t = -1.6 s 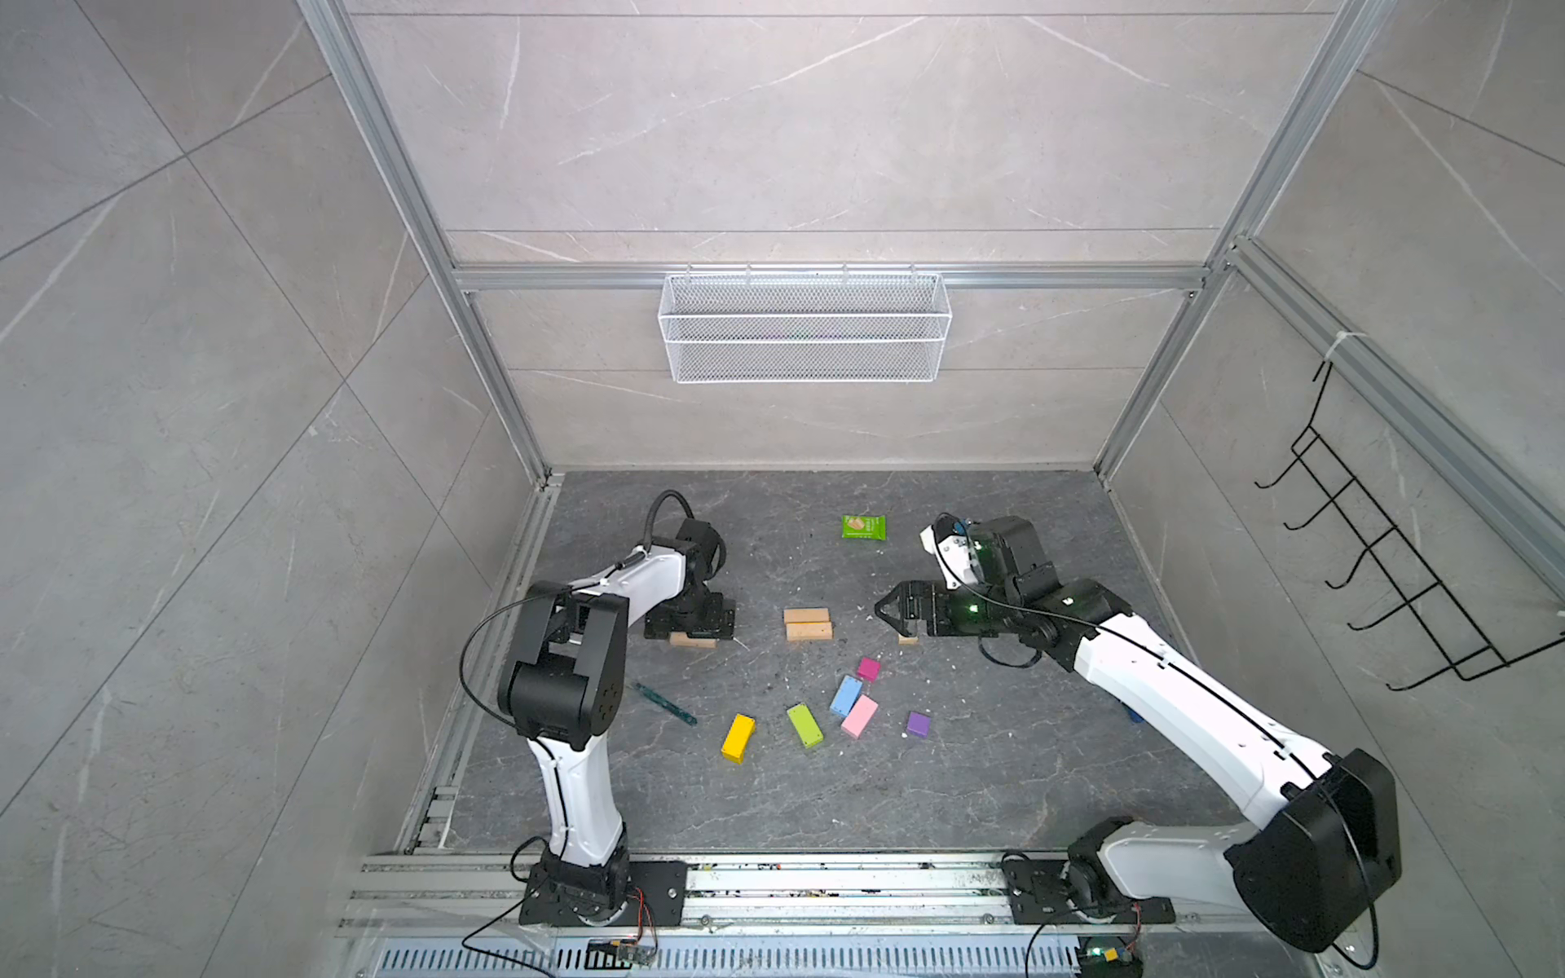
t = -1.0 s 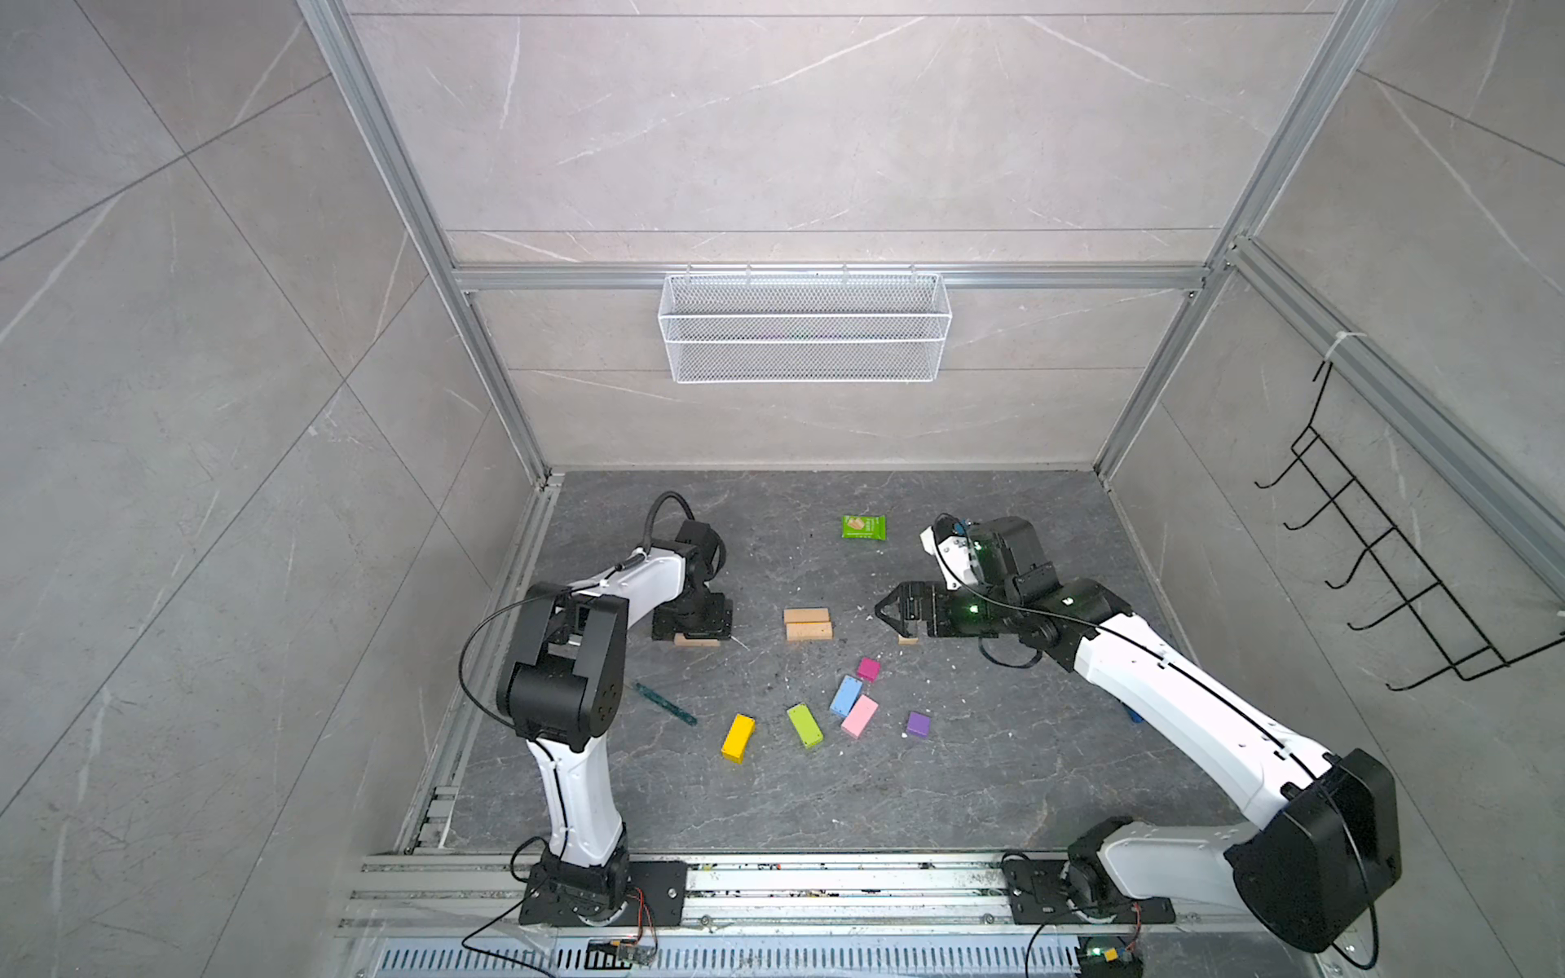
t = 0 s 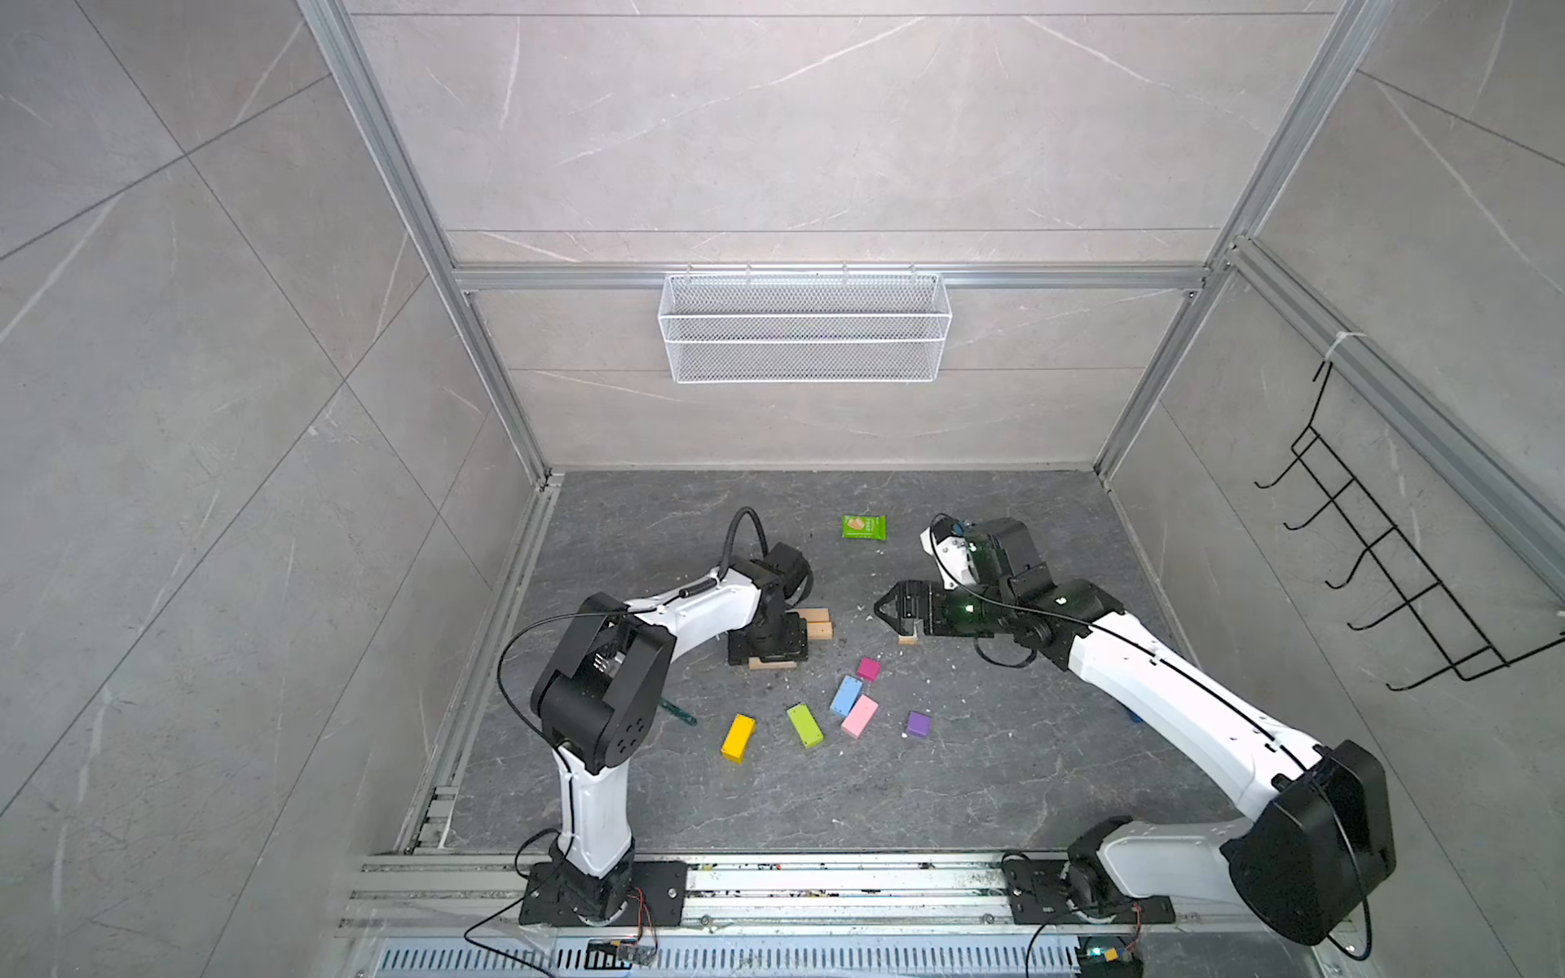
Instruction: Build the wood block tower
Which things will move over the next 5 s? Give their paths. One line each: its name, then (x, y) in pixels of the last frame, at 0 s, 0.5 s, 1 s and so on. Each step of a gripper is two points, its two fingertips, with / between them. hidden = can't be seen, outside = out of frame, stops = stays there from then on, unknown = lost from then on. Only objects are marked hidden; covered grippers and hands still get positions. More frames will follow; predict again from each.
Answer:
natural wood plank block: (770, 663) (792, 654) (809, 648) stops
robot's left gripper: (752, 660)/(796, 656) (778, 647)/(822, 642) (791, 645)/(834, 641) (788, 650)/(831, 646) (792, 643)/(835, 639) (790, 644)/(833, 642) (783, 645)/(839, 642) (787, 634)/(844, 631) (729, 618)/(786, 614) stops
robot's right gripper: (876, 609)/(926, 611) (877, 613)/(928, 615) (881, 612)/(933, 614) (883, 616)/(935, 618) (883, 615)/(935, 618) (883, 616)/(935, 618) (883, 616)/(935, 618) (884, 605)/(937, 606) (863, 596)/(917, 598) (850, 590)/(905, 592) (836, 605)/(891, 603)

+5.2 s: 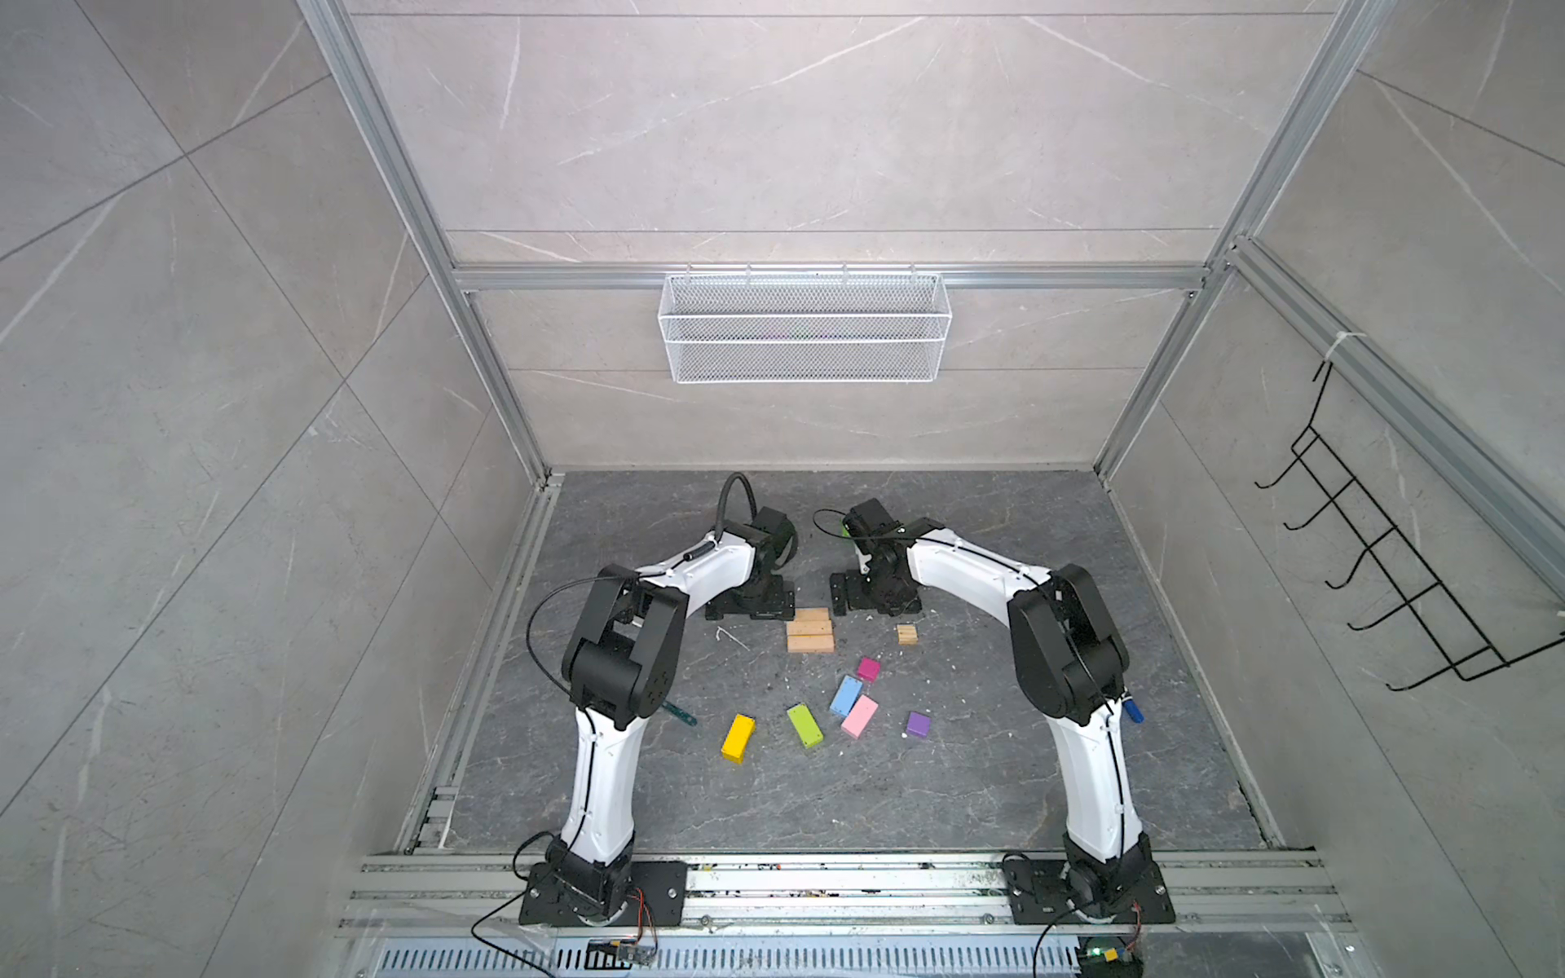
robot's left gripper: (724, 615)/(778, 616) (728, 613)/(782, 613) (729, 613)/(782, 613) (727, 611)/(781, 611) (711, 612)/(768, 610) (685, 631)/(743, 624) (684, 635)/(743, 628) (684, 635)/(743, 628) (686, 636)/(744, 628) (693, 638)/(751, 630) (707, 648)/(766, 640)
robot's right gripper: (837, 610)/(891, 608) (836, 614)/(890, 612) (836, 614)/(891, 612) (840, 602)/(895, 600) (837, 625)/(891, 609) (817, 653)/(869, 631) (816, 658)/(870, 638) (815, 653)/(868, 635) (813, 653)/(867, 634) (806, 642)/(860, 622) (822, 640)/(879, 620)

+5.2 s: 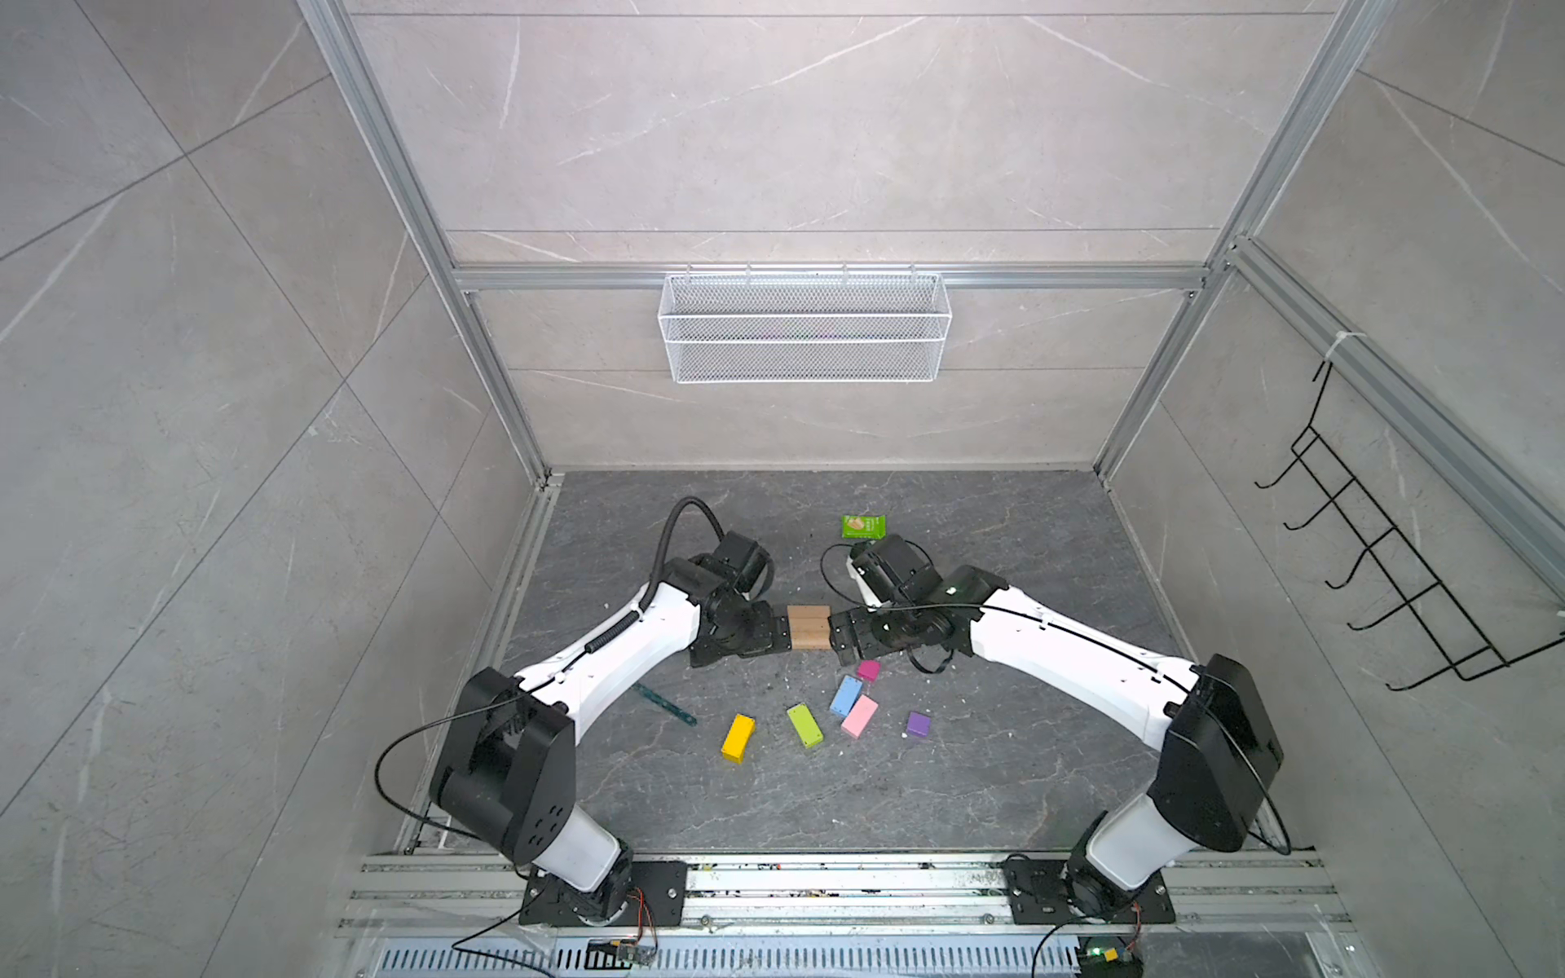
lime green block: (805, 724) (805, 724) (805, 724) (805, 724) (802, 728) (801, 729) (798, 725) (792, 683) (788, 625) (792, 612) (796, 613)
robot's left gripper: (724, 654)/(783, 643) (757, 700)/(818, 679) (776, 728)/(822, 708) (795, 720)/(829, 704) (779, 739)/(811, 725) (785, 733)/(809, 724) (790, 727)/(807, 724) (780, 688)/(798, 688) (780, 626)/(797, 625) (792, 613)/(808, 612) (794, 615)/(810, 614)
robot's right gripper: (832, 643)/(891, 626) (852, 656)/(912, 648) (876, 664)/(938, 662) stops

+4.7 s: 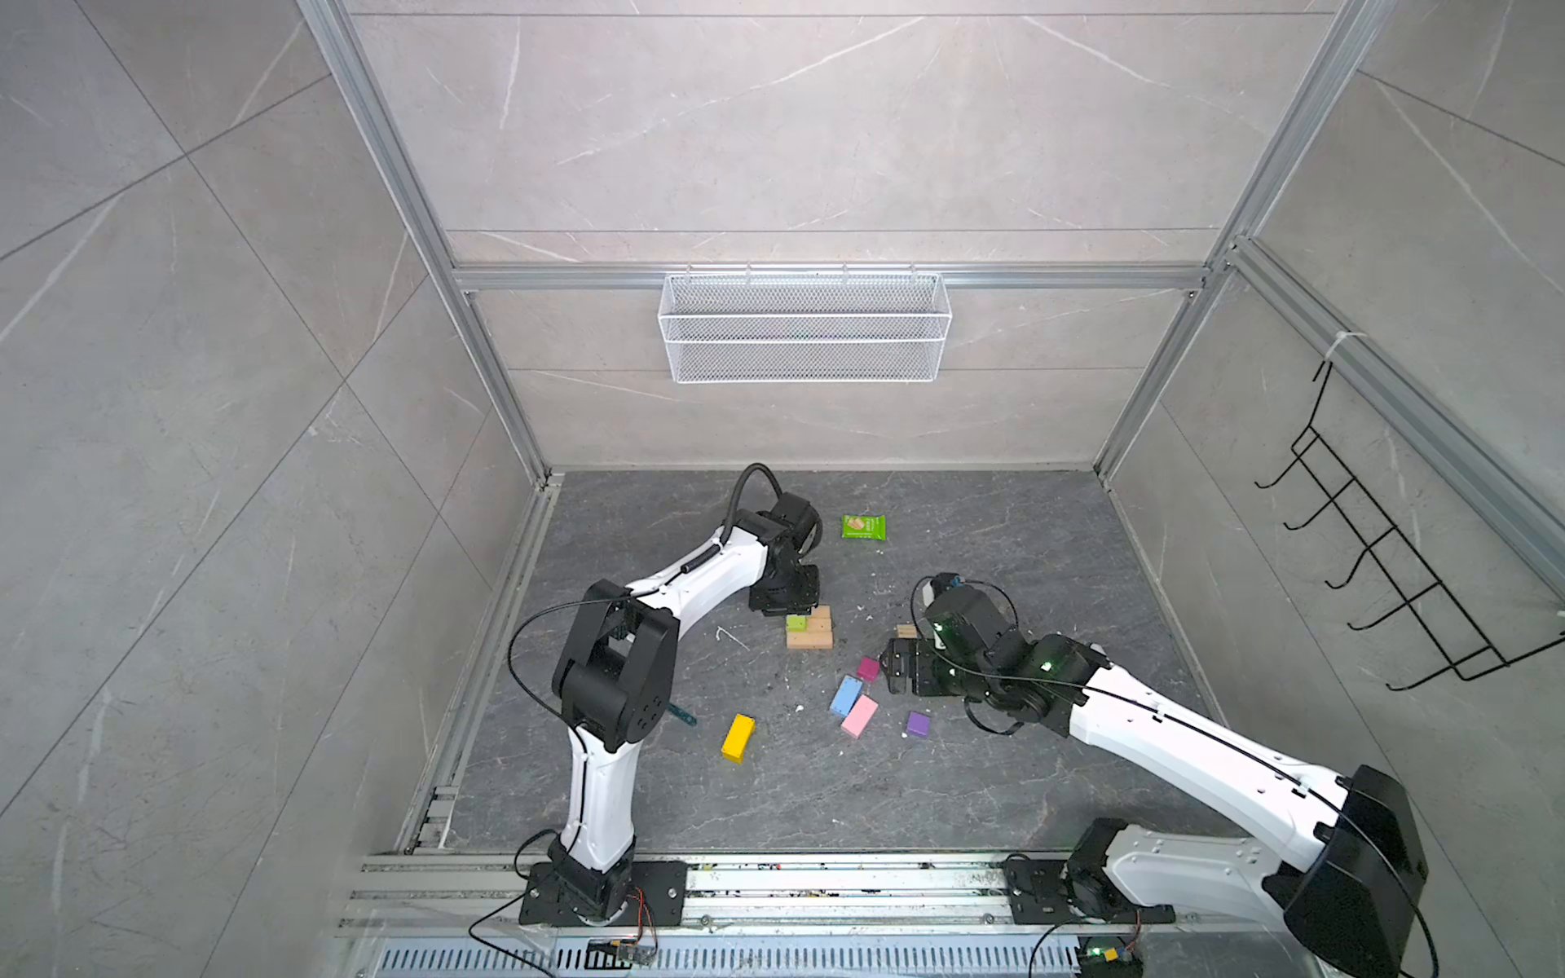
robot's right gripper: (881, 661)/(943, 662) (882, 663)/(944, 663) (883, 665)/(944, 665) (884, 667)/(946, 667) (884, 666)/(946, 667) (884, 667)/(946, 667) (883, 667)/(944, 669) (883, 667)/(944, 669) (883, 669)/(944, 670) (875, 675)/(932, 680) (855, 705)/(894, 712)

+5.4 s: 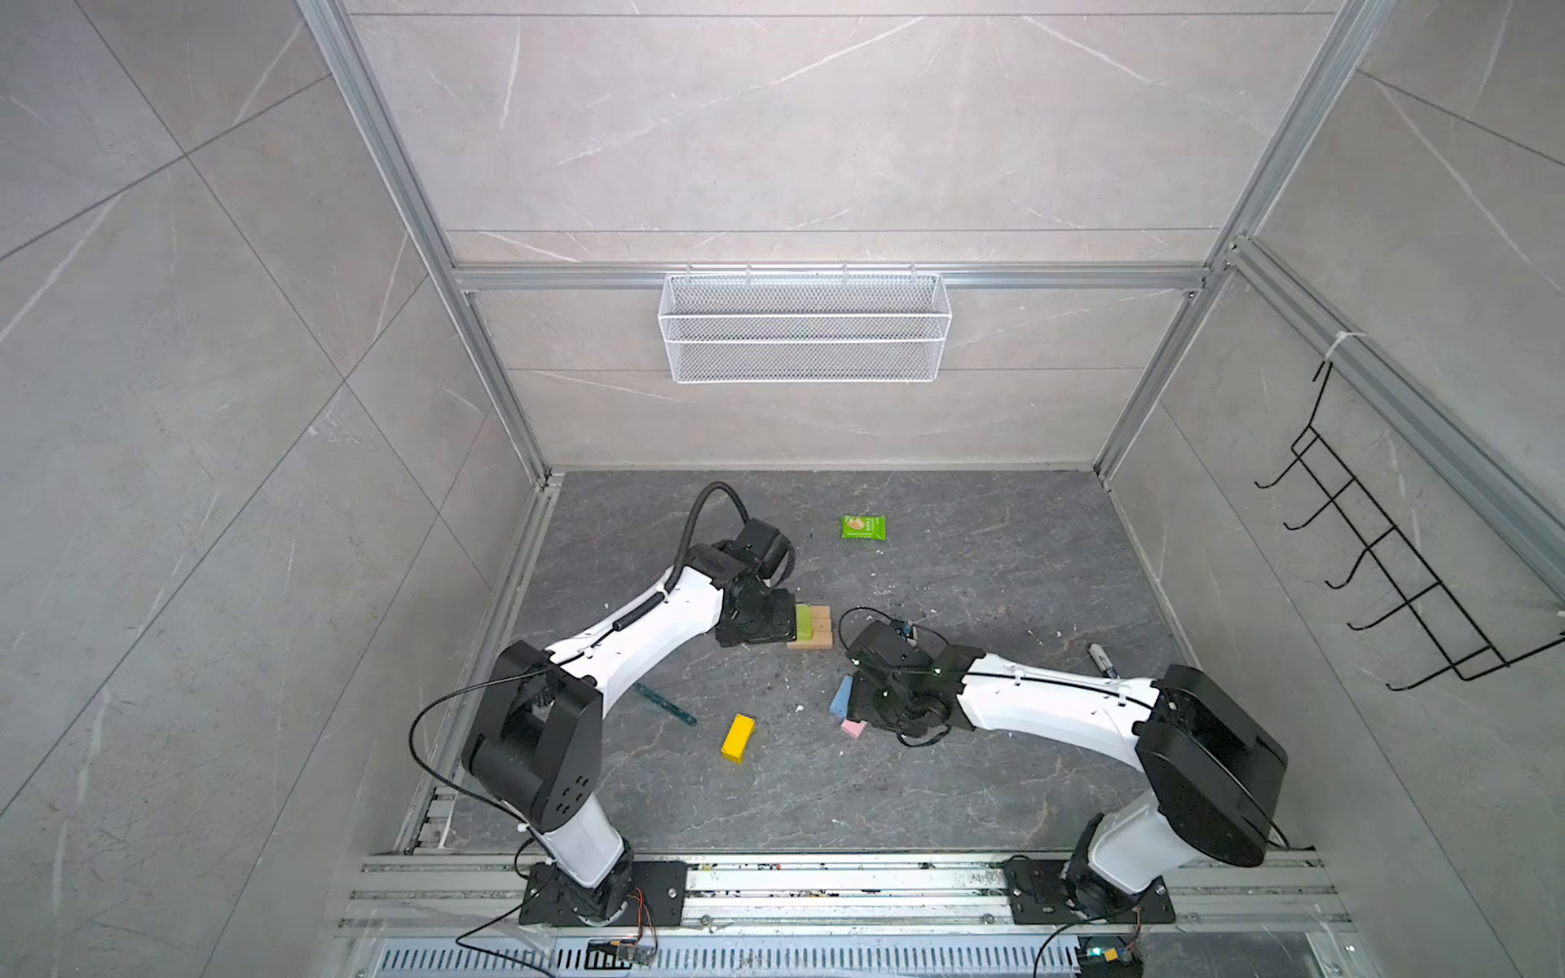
light pink block: (858, 716) (858, 716) (858, 716) (867, 718) (876, 720) (879, 721) (881, 716) (873, 673) (850, 634) (829, 616) (826, 619)
robot's right gripper: (854, 706)/(883, 713) (856, 711)/(877, 718) (853, 707)/(873, 713) (867, 712)/(886, 718) (873, 716)/(893, 720) (875, 715)/(884, 716) (883, 715)/(885, 715) (870, 666)/(871, 666) (843, 620)/(844, 620) (827, 609)/(827, 609) (823, 611)/(824, 612)

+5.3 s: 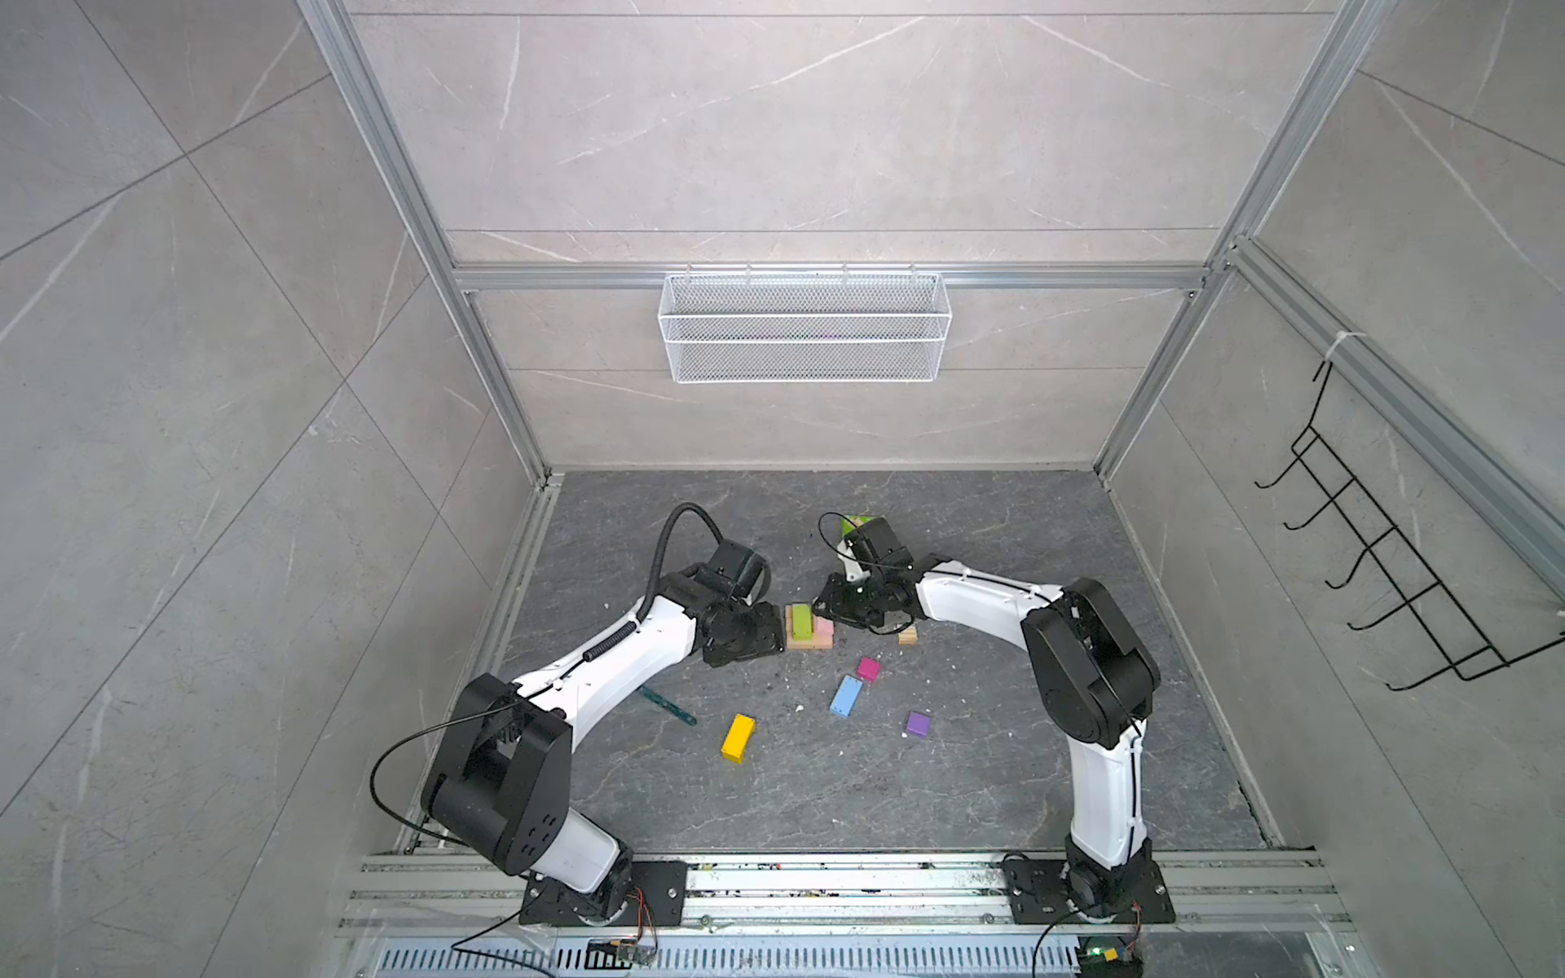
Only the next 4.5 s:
robot's right gripper: (821, 612)/(822, 612) (820, 614)/(822, 614) (817, 613)/(824, 615) (815, 606)/(823, 609) (828, 594)/(844, 598) (844, 618)/(865, 623) (843, 621)/(864, 625) (836, 630)/(858, 634) stops

